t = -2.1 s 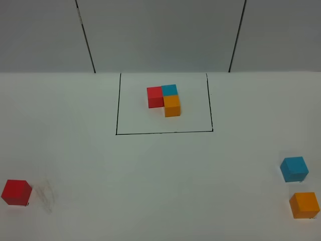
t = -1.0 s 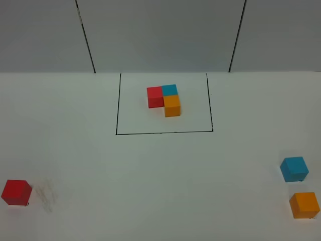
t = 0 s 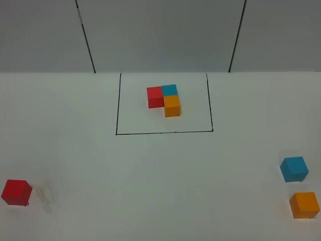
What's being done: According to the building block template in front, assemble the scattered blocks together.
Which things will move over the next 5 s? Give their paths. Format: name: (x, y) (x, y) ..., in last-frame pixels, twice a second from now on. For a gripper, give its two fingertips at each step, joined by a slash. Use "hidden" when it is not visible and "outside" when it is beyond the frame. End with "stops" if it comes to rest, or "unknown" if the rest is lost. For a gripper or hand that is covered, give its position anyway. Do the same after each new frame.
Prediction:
left gripper: outside outside outside outside outside outside outside (9, 180)/(0, 178) (18, 184)/(0, 182) (28, 182)/(0, 181) (27, 184)/(0, 184)

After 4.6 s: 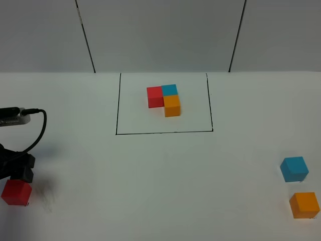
red cube: (17, 193) (17, 193) (17, 193) (17, 193) (17, 193) (16, 193) (14, 193) (13, 186) (7, 163) (18, 122) (83, 125)
left gripper: (30, 181)/(0, 181) (26, 185)/(0, 184) (25, 189)/(0, 188) (28, 192)/(0, 191) (30, 196)/(0, 195) (29, 196)/(0, 195) (24, 196)/(1, 195) (24, 190)/(1, 189) (16, 166)/(0, 165) (23, 127)/(9, 115) (65, 146)/(79, 133)

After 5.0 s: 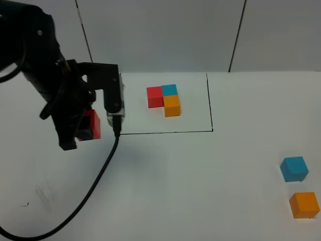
red cube: (89, 126) (128, 119) (143, 133) (156, 143) (154, 153) (157, 154) (158, 154) (158, 157) (158, 161) stops
left gripper: (69, 148)/(84, 135) (112, 135)/(124, 125) (132, 149)/(139, 135) (150, 160)/(153, 142) (151, 168)/(152, 150) (155, 170)/(155, 151) (156, 171)/(156, 152) (157, 174)/(157, 154) (158, 177)/(158, 158) stops

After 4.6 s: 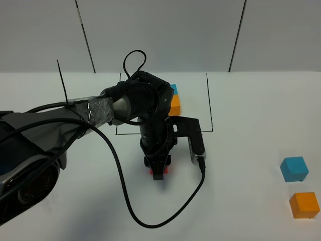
left gripper: (159, 178)/(158, 159) (159, 177)/(158, 157) (160, 176)/(158, 156) (158, 172)/(158, 152) (151, 153)/(153, 138) (143, 123)/(143, 108) (102, 78)/(91, 78) (52, 76)/(30, 83) outside outside outside

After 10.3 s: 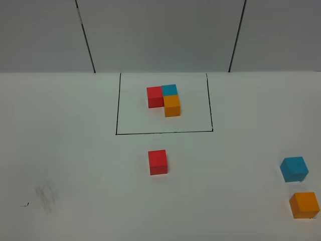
right gripper: outside outside outside (317, 163)/(320, 159) (309, 152)/(320, 148) (298, 154)/(320, 149) (290, 152)/(320, 148) (286, 162)/(320, 158) (283, 167)/(317, 163) (280, 172)/(314, 167) (280, 177)/(312, 171)

